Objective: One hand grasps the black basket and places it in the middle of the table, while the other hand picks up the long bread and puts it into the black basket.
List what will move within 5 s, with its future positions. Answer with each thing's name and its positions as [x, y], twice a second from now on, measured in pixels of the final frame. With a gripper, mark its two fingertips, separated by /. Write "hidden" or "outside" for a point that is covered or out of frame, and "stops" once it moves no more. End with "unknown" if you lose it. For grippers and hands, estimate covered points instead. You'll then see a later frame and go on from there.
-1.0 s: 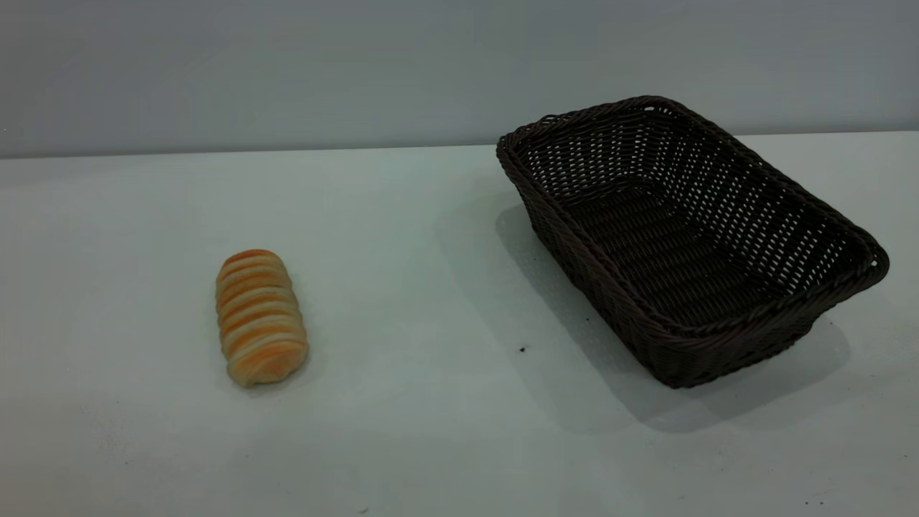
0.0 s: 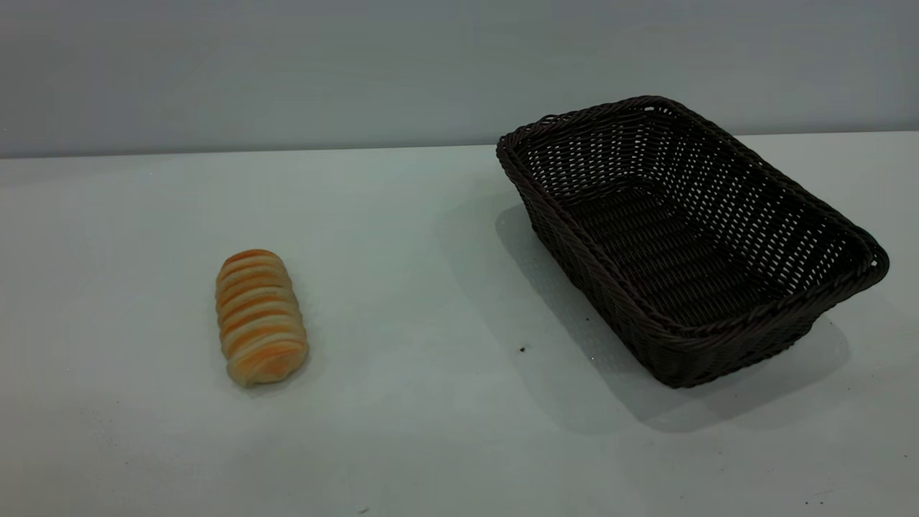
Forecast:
black wicker basket: [689, 241] [689, 241] [689, 241] [689, 241] [689, 241] [690, 241] [680, 240] [638, 245] [538, 266] [533, 279] [533, 279]
robot's left gripper: outside outside outside outside outside outside outside outside outside outside [57, 270]/[130, 261]
robot's right gripper: outside outside outside [903, 223]/outside [747, 290]/[814, 348] [733, 300]/[783, 358] [748, 351]/[754, 362] [704, 308]/[712, 317] [675, 285]/[684, 288] [662, 286]/[679, 289] [700, 133]/[744, 140]

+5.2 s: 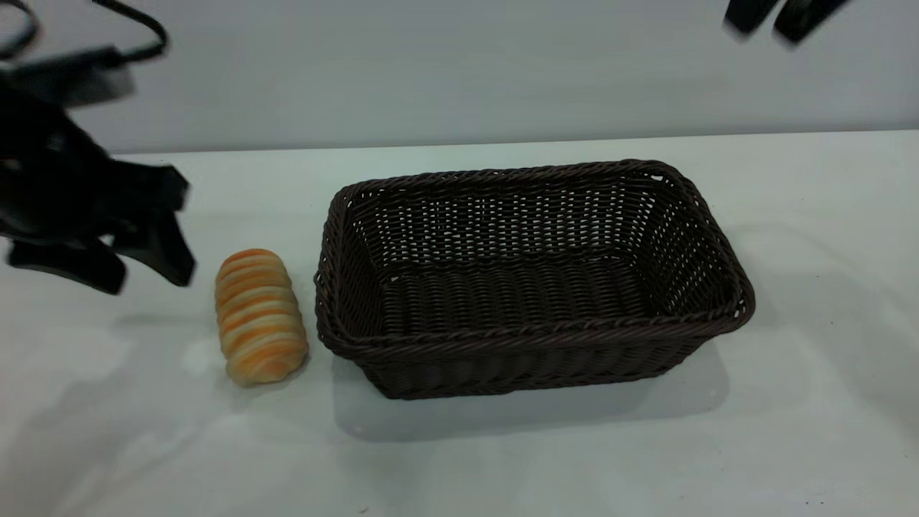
long striped bread: [261, 317] [261, 317] [237, 295] [272, 215] [402, 148] [439, 216] [475, 283] stops
robot's left gripper: [121, 280]/[187, 274] [224, 303]/[281, 298] [259, 326]/[269, 325] [197, 167]/[205, 167] [444, 168]/[452, 170] [457, 229]/[510, 249] [349, 54]/[411, 80] outside outside outside outside
robot's right gripper: [740, 14]/[784, 23] outside outside outside outside outside outside outside outside outside outside

